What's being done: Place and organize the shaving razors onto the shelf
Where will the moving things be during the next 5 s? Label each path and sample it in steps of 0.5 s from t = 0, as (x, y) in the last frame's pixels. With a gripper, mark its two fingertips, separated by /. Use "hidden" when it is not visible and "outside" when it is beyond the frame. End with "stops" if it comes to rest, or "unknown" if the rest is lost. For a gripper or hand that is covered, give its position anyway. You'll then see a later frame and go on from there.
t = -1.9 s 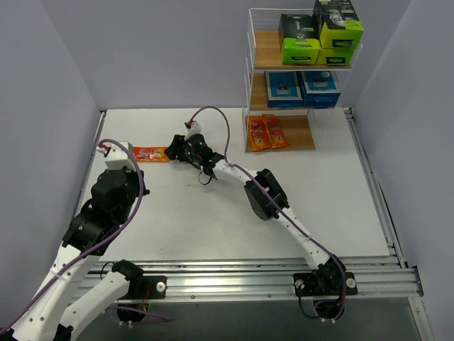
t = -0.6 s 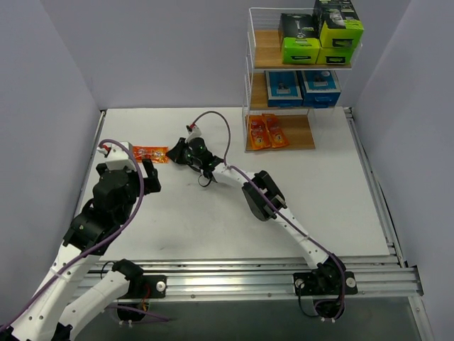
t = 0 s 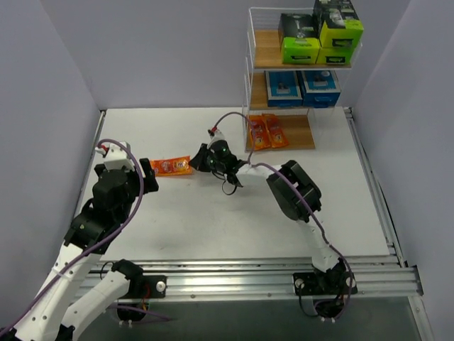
orange razor pack: (171, 166) (211, 178) (235, 194) (240, 199) stops
robot's left gripper: (125, 174)/(153, 170) (129, 174)/(157, 171) (133, 174)/(161, 172) stops
robot's right gripper: (188, 163)/(188, 163) (227, 176)/(227, 176) (260, 195)/(268, 198) (263, 201)/(273, 203) (254, 200)/(265, 200) (248, 200)/(258, 198) (246, 199)/(256, 197) (245, 200)/(256, 198) (244, 199)/(257, 196) (243, 195)/(258, 191) (238, 203)/(251, 197)

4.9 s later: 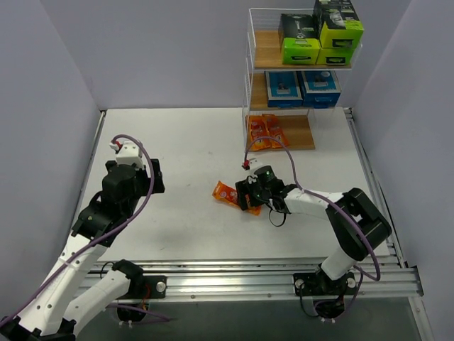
orange razor pack: (238, 198) (235, 197) (232, 196) (232, 196) (232, 195) (229, 195) (241, 191) (267, 178) (284, 163) (293, 153) (296, 149)
robot's right gripper: (238, 202)/(252, 196) (235, 210)/(247, 204) (231, 211)/(242, 206) (231, 210)/(241, 207) (230, 207)/(239, 205) (232, 206)/(233, 206) (241, 205)/(242, 205) (265, 189)/(265, 189) (290, 171)/(290, 171) (293, 164)/(293, 164) (296, 159)/(296, 159)

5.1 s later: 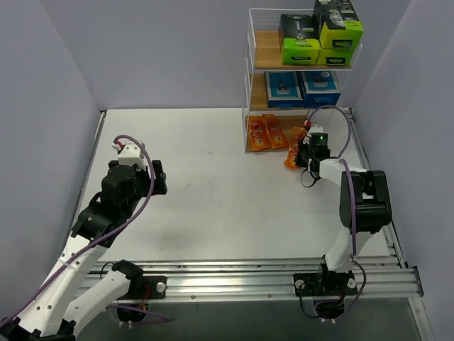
orange razor pack: (297, 148) (298, 144) (298, 143) (299, 143) (299, 143) (299, 143) (300, 142) (301, 134) (301, 128) stops
robot's left gripper: (138, 174)/(165, 174) (139, 174)/(166, 174) (139, 174)/(166, 174) (139, 174)/(166, 174) (140, 174)/(167, 174) (141, 174)/(168, 175) stops
robot's right gripper: (296, 158)/(296, 158) (299, 150)/(299, 150) (298, 149)/(304, 149) (299, 154)/(305, 155) (308, 153)/(314, 154) (295, 170)/(299, 172) (293, 166)/(296, 167) (294, 155)/(296, 156) (299, 150)/(301, 152) (298, 157)/(300, 159) (288, 159)/(294, 162)

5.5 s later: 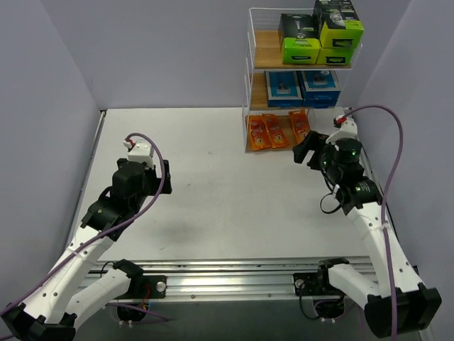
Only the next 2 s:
robot's left gripper: (143, 174)/(170, 175) (140, 175)/(167, 176) (134, 177)/(162, 177) (138, 177)/(165, 178) (141, 177)/(168, 179)
robot's right gripper: (295, 147)/(314, 151) (300, 151)/(325, 157) (299, 166)/(324, 171) stops

